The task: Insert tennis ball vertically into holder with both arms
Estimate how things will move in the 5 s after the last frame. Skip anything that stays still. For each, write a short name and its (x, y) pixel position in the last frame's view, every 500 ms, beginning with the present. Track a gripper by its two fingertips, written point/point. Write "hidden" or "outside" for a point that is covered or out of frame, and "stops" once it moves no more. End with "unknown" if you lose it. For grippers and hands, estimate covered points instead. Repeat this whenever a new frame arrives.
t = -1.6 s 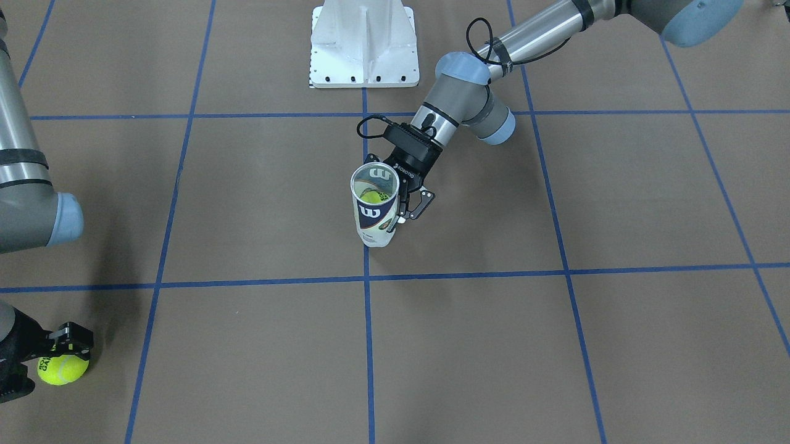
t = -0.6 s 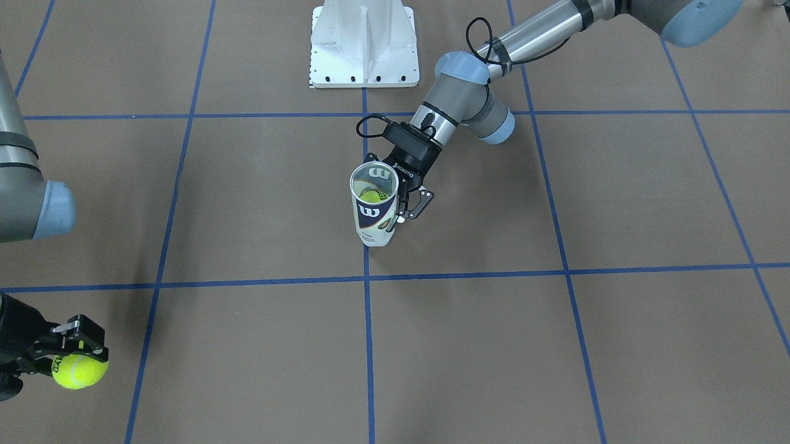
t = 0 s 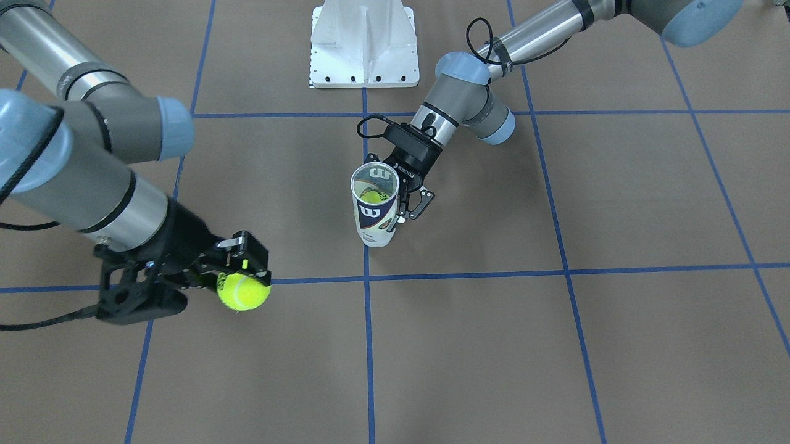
yellow tennis ball: (243, 289) (285, 253) (328, 218) (370, 182) (375, 179) (375, 181) (375, 183) (376, 183) (376, 184) (377, 188) (378, 193)
robot's right gripper: (270, 282)/(230, 290) (366, 202)/(323, 213) (397, 181)/(356, 191) (399, 173)/(359, 182) (401, 171)/(360, 179) (409, 160)/(354, 171) (407, 160)/(353, 171) (389, 168)/(375, 171) (379, 178)/(379, 178) stops

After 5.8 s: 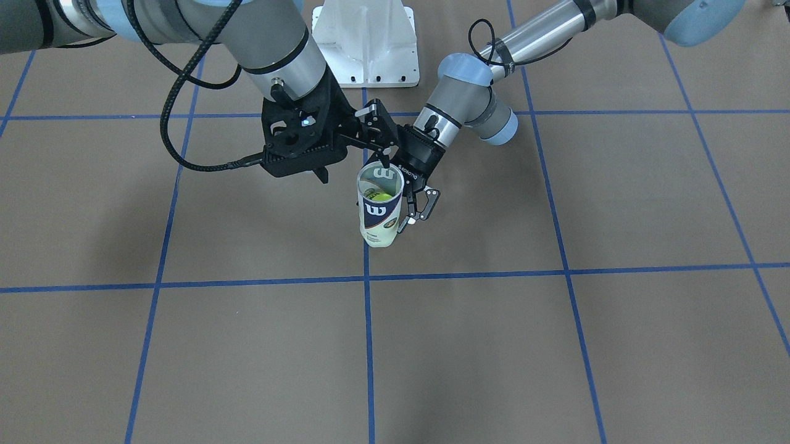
robot's left gripper: (395, 230)/(360, 205) (400, 229)/(364, 204) (408, 227)/(372, 203) (406, 226)/(370, 200) (405, 224)/(369, 199) (406, 222)/(370, 197) (406, 206)/(372, 181) (399, 183)/(367, 156) (457, 173)/(426, 140) (567, 217)/(526, 186) (680, 240)/(631, 217)
robot's right gripper: (388, 169)/(335, 181) (383, 171)/(324, 184) (372, 177)/(313, 189) (369, 179)/(310, 191) (367, 180)/(308, 192) (364, 180)/(305, 192) (359, 180)/(301, 192) (350, 183)/(291, 194) (259, 188)/(202, 200) (135, 214)/(78, 228) (23, 239)/outside

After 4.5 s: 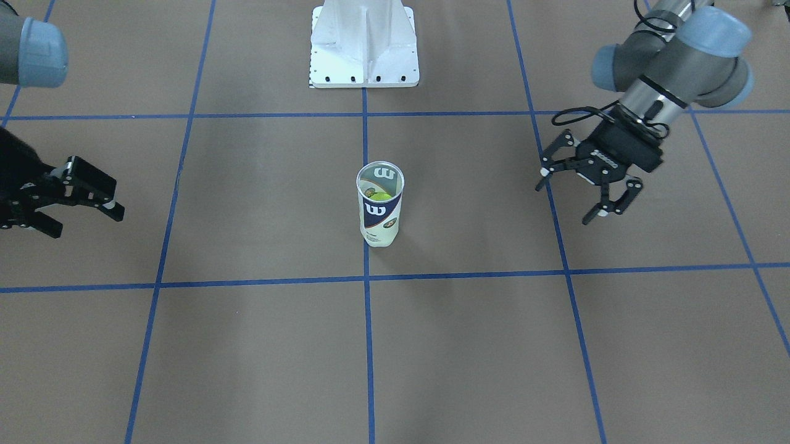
robot's left gripper: (580, 221)/(538, 190) (691, 240)/(641, 218) (775, 229)/(725, 216) outside/(772, 198) outside/(784, 177) outside outside stops
robot's right gripper: (124, 217)/(66, 232) (16, 239)/outside outside outside outside outside outside outside outside outside outside

